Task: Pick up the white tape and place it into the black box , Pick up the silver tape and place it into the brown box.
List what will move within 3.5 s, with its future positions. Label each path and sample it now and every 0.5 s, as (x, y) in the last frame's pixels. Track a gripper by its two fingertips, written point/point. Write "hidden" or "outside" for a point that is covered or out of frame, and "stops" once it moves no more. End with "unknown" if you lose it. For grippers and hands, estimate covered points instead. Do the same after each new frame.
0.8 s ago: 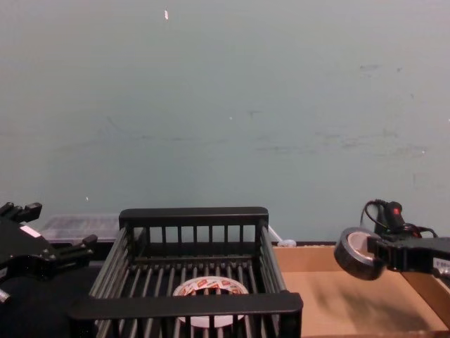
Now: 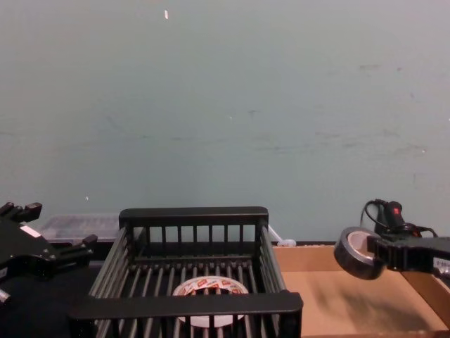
silver tape roll: (361, 254) (361, 254) (361, 296) stops
right gripper: (368, 244)/(377, 241) (368, 244)/(380, 241) (355, 245)/(391, 239) (351, 241)/(399, 234) (351, 242)/(408, 234) (357, 251)/(417, 240) (365, 265)/(429, 250) (377, 281)/(444, 266)

